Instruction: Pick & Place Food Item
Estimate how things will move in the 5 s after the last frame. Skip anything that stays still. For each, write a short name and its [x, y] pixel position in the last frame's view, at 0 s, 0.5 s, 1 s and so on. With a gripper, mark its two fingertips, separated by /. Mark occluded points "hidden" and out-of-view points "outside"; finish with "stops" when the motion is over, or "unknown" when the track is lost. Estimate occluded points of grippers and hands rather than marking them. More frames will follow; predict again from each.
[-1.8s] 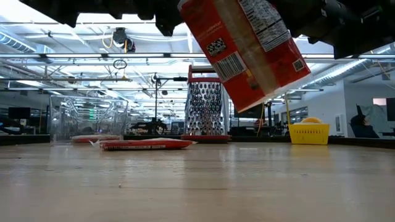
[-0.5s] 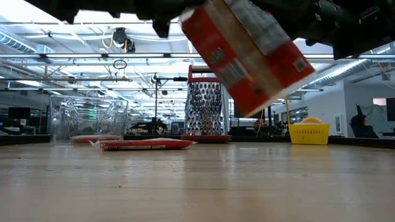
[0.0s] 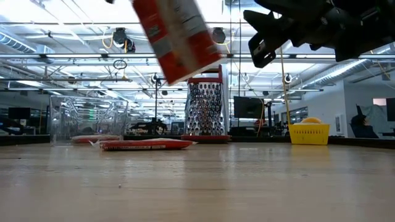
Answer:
red popcorn packet: [177, 30] [128, 35] [103, 56] [90, 90] [89, 113] [92, 123] [95, 132] stops
robot's left gripper: outside [121, 0]/[121, 0] [99, 22]/[99, 22] [90, 62]/[90, 62] [94, 92]/[94, 92] [99, 101]/[99, 101] [97, 102]/[103, 103] [116, 84]/[124, 79] [135, 56]/[139, 42] [145, 79]/[150, 64] [165, 56]/[166, 38]
robot's right gripper: [254, 1]/[245, 13] [255, 10]/[246, 22] [255, 14]/[246, 25] [253, 16]/[244, 27] [252, 17]/[244, 27] [252, 18]/[244, 29] [252, 18]/[244, 29] [253, 22]/[245, 32] [253, 23]/[245, 33] [253, 22]/[245, 33] [230, 81]/[228, 88]

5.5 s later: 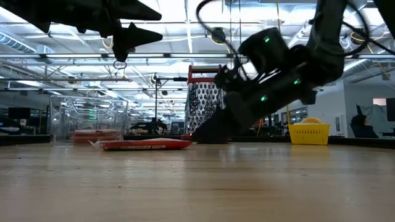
red popcorn packet: [145, 144] [145, 144] [147, 144] [169, 119] [192, 94] [297, 18] [344, 6] [335, 4] [332, 3] [332, 5] [316, 8]
robot's left gripper: [163, 35]/[162, 16] [161, 40]/[160, 21] [161, 41]/[160, 22] [161, 44]/[162, 24] [171, 55]/[173, 36] [208, 37]/[205, 10] outside outside outside outside outside
robot's right gripper: [198, 134]/[201, 135] [195, 140]/[198, 140] [196, 141]/[196, 141] [206, 105]/[206, 105] [219, 37]/[219, 37] outside outside outside outside outside outside

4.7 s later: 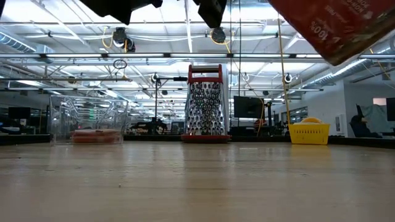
red popcorn packet: [336, 6] [302, 9] [199, 32] [143, 41] [106, 58] [101, 83] [100, 107] [102, 102] [103, 98] [101, 96] [100, 94]
robot's left gripper: outside outside outside outside [104, 28]/[104, 28] [100, 58]/[100, 58] [96, 79]/[96, 79] [100, 73]/[100, 73] [105, 63]/[105, 63] [97, 63]/[97, 63] [96, 64]/[96, 64]
robot's right gripper: outside outside outside [255, 58]/[243, 66] [263, 93]/[259, 95] [271, 70]/[267, 75] stops

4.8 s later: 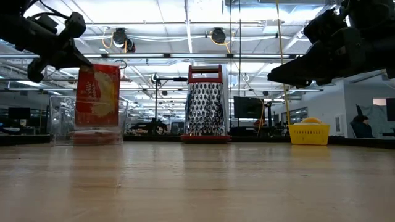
red popcorn packet: [98, 95] [102, 94] [104, 84] [97, 98] [93, 114] [92, 117] [88, 132] stops
robot's left gripper: [92, 64]/[92, 64] [97, 62]/[97, 62] [98, 50]/[98, 50] [88, 66]/[88, 66] [81, 86]/[81, 86] [78, 95]/[85, 93] [86, 60]/[101, 55] [96, 41]/[99, 28] [90, 39]/[80, 22] [95, 59]/[82, 45] [98, 53]/[81, 37]
robot's right gripper: [272, 72]/[268, 77] [272, 72]/[268, 77] [272, 72]/[268, 77] [272, 72]/[268, 76] [272, 72]/[268, 76] [272, 72]/[268, 76] [272, 72]/[268, 76] [278, 52]/[274, 57] [296, 47]/[292, 53] [307, 48]/[302, 54] [332, 38]/[319, 45]

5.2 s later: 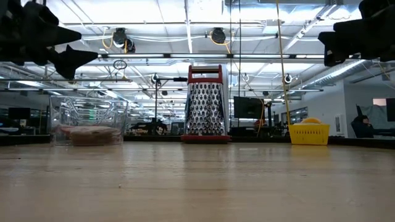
robot's right gripper: [333, 42]/[320, 48] [334, 53]/[321, 59] stops

